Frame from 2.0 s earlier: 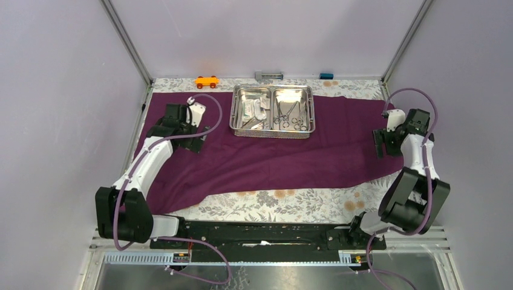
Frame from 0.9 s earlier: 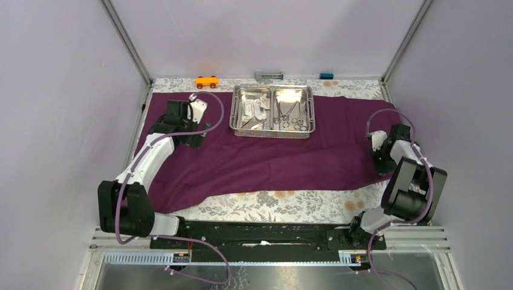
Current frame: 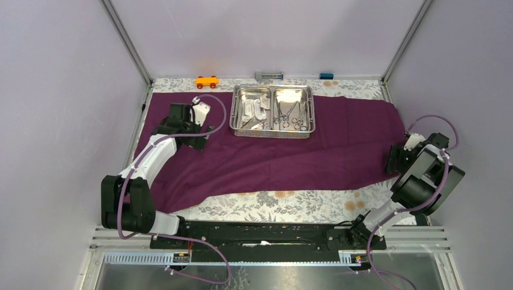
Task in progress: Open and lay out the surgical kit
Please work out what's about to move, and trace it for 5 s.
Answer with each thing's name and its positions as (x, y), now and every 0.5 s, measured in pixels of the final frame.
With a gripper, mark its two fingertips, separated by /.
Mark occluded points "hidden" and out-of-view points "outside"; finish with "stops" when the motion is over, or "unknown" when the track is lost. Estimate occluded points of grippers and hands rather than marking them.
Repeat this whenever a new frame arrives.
purple cloth drape: (267, 147) (267, 146) (262, 145) (257, 144) (257, 144) (257, 144) (257, 144) (257, 144) (257, 144) (258, 145) (264, 148)
robot's right gripper: (384, 171)/(402, 175) (385, 162)/(385, 162) (364, 127)/(364, 127) (345, 126)/(358, 124) (349, 121)/(366, 120) (341, 134)/(354, 136) (333, 134)/(346, 137) (336, 134)/(342, 135) (341, 132)/(344, 132) (354, 133)/(354, 133) (393, 149)/(393, 149)

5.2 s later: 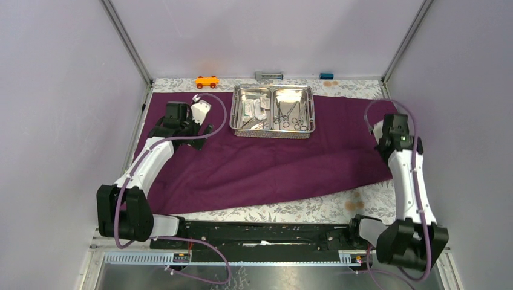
purple cloth drape: (266, 150) (277, 158) stops
robot's left gripper: (182, 130)/(202, 141) (184, 129)/(203, 141) (183, 129)/(202, 141) (163, 145)/(183, 153) (143, 163)/(164, 169) (129, 170)/(149, 178) (164, 127)/(183, 134) (196, 116)/(213, 120) (207, 112)/(223, 117) (212, 113)/(220, 115) (213, 113)/(214, 114)
robot's right gripper: (403, 168)/(404, 168) (401, 213)/(418, 203) (391, 198)/(408, 189) (389, 205)/(406, 199) (394, 211)/(410, 204) (388, 201)/(406, 193) (352, 139)/(370, 133) (332, 114)/(346, 114) (328, 114)/(342, 115) (324, 118)/(338, 118) (324, 118)/(338, 118)

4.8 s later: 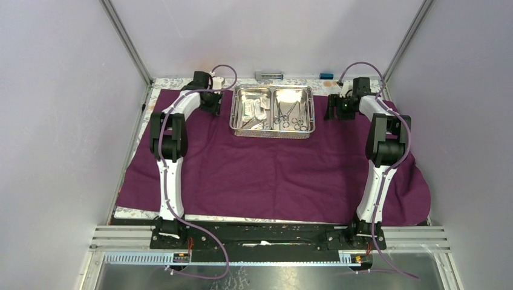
steel tray of surgical instruments: (273, 111) (270, 111) (265, 111) stops
robot's left gripper: (213, 113)/(218, 115) (212, 114)/(212, 114) (203, 117)/(203, 117) (203, 117)/(203, 117) (203, 117)/(203, 117) (203, 116)/(203, 116) (202, 116)/(202, 116) (201, 115)/(201, 115) (201, 115)/(201, 115) (201, 113)/(201, 113) (187, 109)/(196, 109)
robot's right gripper: (324, 118)/(338, 118) (324, 119)/(338, 119) (327, 114)/(342, 114) (328, 111)/(342, 111) (333, 112)/(338, 111) (335, 111)/(335, 111) (335, 109)/(336, 108) (335, 108)/(336, 108) (335, 107)/(335, 107) (335, 107)/(335, 107) (335, 107)/(340, 106)

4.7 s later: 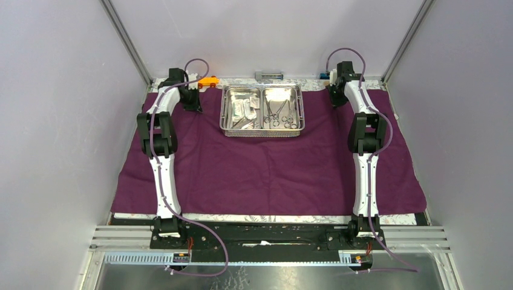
robot's left gripper: (201, 112)/(201, 112) (177, 110)/(188, 111) (165, 112)/(179, 113) (154, 125)/(171, 125) (162, 136)/(180, 137) (160, 147)/(177, 151) (147, 156)/(166, 161) (127, 176)/(146, 183) (147, 171)/(165, 177) (145, 178)/(163, 186) (130, 187)/(148, 199)
robot's right gripper: (335, 107)/(335, 107) (337, 108)/(346, 107) (353, 112)/(367, 111) (366, 122)/(384, 122) (347, 138)/(363, 134) (352, 152)/(368, 146) (364, 164)/(381, 157) (372, 176)/(390, 166) (354, 175)/(370, 167) (357, 192)/(373, 181) (363, 212)/(377, 199)

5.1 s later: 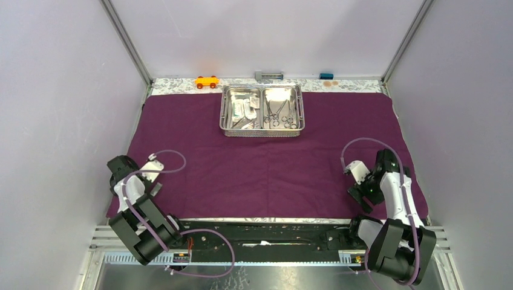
robot's left gripper: (128, 192)/(146, 204) (125, 189)/(145, 197) (112, 202)/(133, 207) (105, 208)/(127, 213) (124, 150)/(146, 155) (157, 113)/(174, 113) (150, 111)/(167, 113) (137, 112)/(155, 115) (134, 121)/(155, 122) (161, 105)/(180, 106) (162, 105)/(180, 103)
robot's right gripper: (364, 211)/(379, 198) (369, 188)/(387, 179) (380, 198)/(399, 191) (381, 206)/(399, 197) (367, 171)/(385, 162) (362, 149)/(379, 144) (365, 152)/(383, 147) (368, 154)/(386, 149) (367, 144)/(385, 139) (352, 137)/(370, 133) (351, 136)/(369, 132)

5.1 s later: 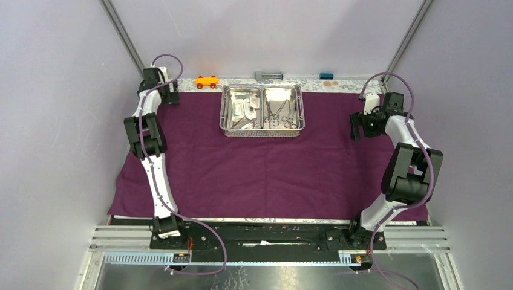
steel tray of surgical instruments: (262, 111) (262, 111) (262, 111) (262, 111) (262, 111) (262, 111) (262, 111) (260, 111) (249, 113) (238, 115) (218, 117)
robot's left gripper: (158, 104)/(176, 102) (145, 101)/(164, 100) (141, 97)/(163, 96) (150, 162)/(171, 163) (136, 183)/(158, 183) (134, 185)/(155, 185) (165, 129)/(184, 131) (211, 100)/(224, 100) (223, 109)/(228, 109) (210, 111)/(213, 111) (182, 115)/(184, 114)
robot's right gripper: (351, 137)/(370, 132) (352, 138)/(371, 133) (353, 149)/(373, 143) (363, 174)/(383, 167) (368, 190)/(387, 182) (367, 190)/(386, 181) (336, 141)/(354, 132) (332, 141)/(349, 135) (330, 144)/(348, 138) (331, 146)/(348, 140) (332, 150)/(349, 143)

